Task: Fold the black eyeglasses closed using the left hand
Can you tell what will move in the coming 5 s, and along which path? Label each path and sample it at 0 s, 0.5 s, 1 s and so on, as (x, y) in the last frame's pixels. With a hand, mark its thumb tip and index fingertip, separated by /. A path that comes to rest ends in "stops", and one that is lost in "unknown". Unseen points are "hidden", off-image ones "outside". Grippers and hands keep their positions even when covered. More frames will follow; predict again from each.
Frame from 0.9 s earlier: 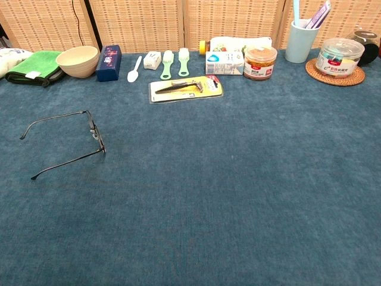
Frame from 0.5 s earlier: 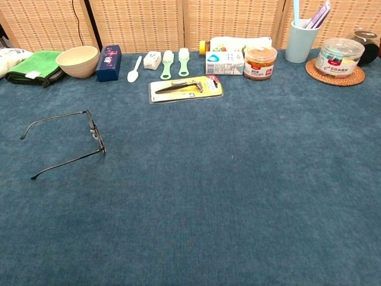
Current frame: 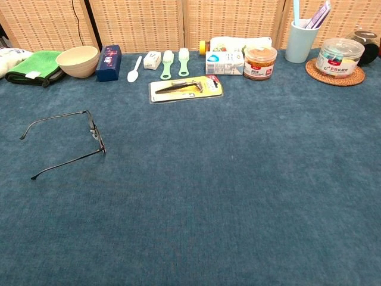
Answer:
black eyeglasses: (73, 140) (73, 140) (73, 140) (73, 140) (71, 139) (70, 136) (68, 141) (73, 142) (100, 136) (108, 135) (108, 134)
left robot hand: outside (37, 154)/(69, 106) (57, 159)/(84, 114) (80, 164)/(103, 122) (78, 162)/(99, 127) (78, 158)/(99, 126) (82, 156)/(93, 136) (92, 149)/(97, 138) (108, 144)/(121, 123) (110, 134)/(130, 104) (80, 104)/(97, 59)

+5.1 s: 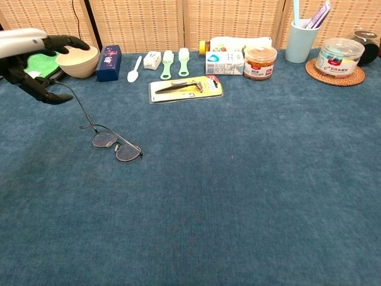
black eyeglasses: (108, 134) (108, 134) (108, 134) (111, 135) (111, 139) (111, 141) (111, 141) (111, 141) (111, 145) stops
left robot hand: (72, 97)/(89, 48) (32, 112)/(53, 65) (43, 125)/(65, 81) (78, 137)/(104, 93) (93, 159)/(125, 116) (102, 159)/(131, 115) (116, 138)/(133, 91) (124, 131)/(138, 90) (122, 144)/(138, 103) (121, 141)/(138, 99) (87, 113)/(107, 62)

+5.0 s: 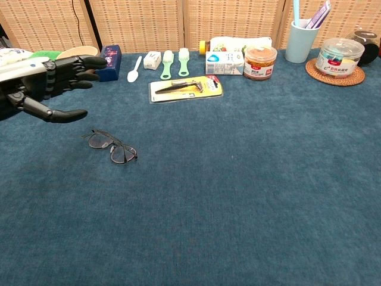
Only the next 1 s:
robot's left hand: (98, 87) outside outside

